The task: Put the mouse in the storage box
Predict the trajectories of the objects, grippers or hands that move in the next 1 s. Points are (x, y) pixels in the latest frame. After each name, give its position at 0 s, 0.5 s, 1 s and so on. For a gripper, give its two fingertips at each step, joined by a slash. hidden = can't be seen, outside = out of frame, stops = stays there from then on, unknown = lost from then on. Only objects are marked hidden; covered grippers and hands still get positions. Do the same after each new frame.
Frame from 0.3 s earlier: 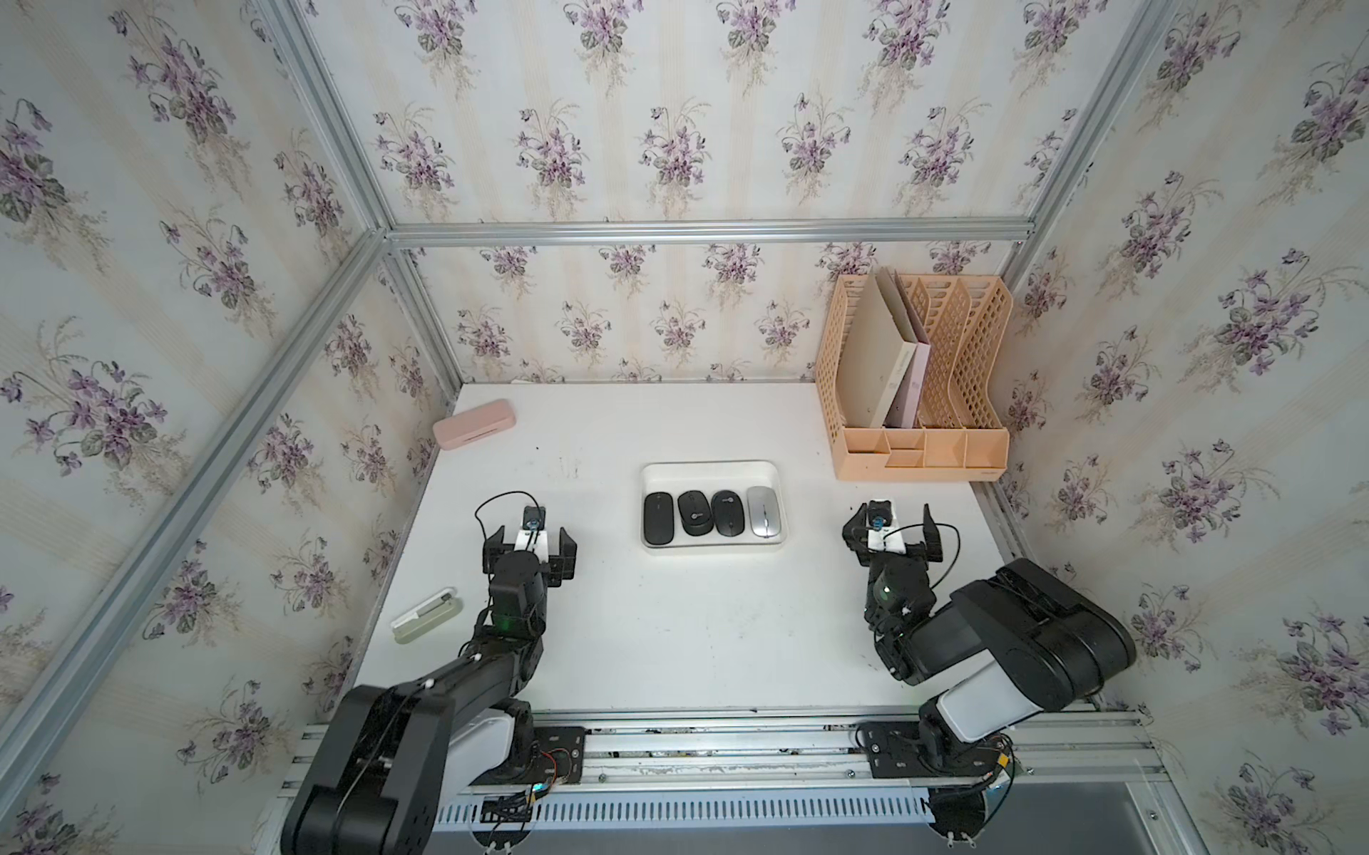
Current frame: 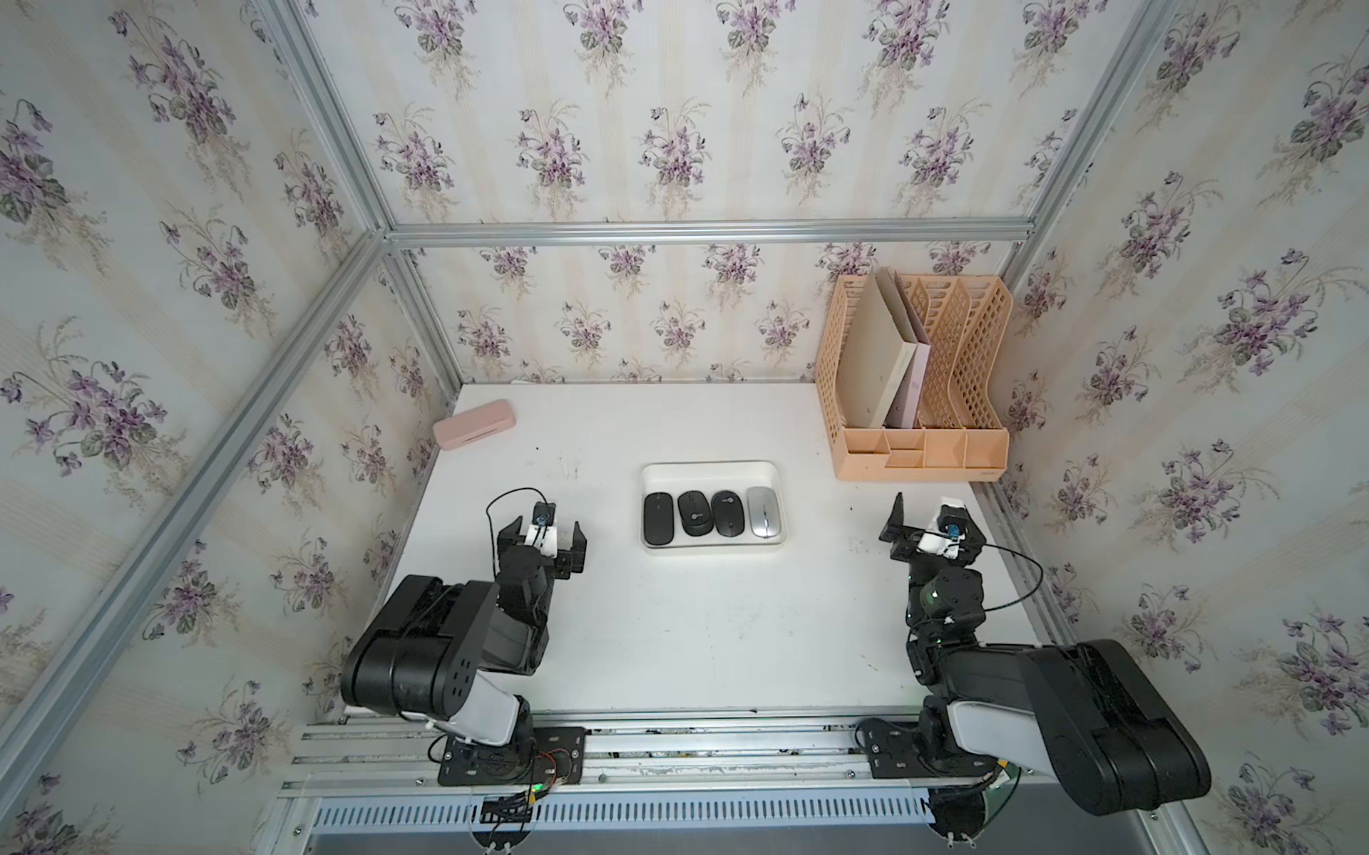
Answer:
robot's left gripper: (522, 519)/(575, 525) (527, 477)/(579, 484) (527, 491)/(578, 497)
robot's right gripper: (899, 495)/(959, 506) (875, 494)/(931, 499) (871, 484)/(924, 490)

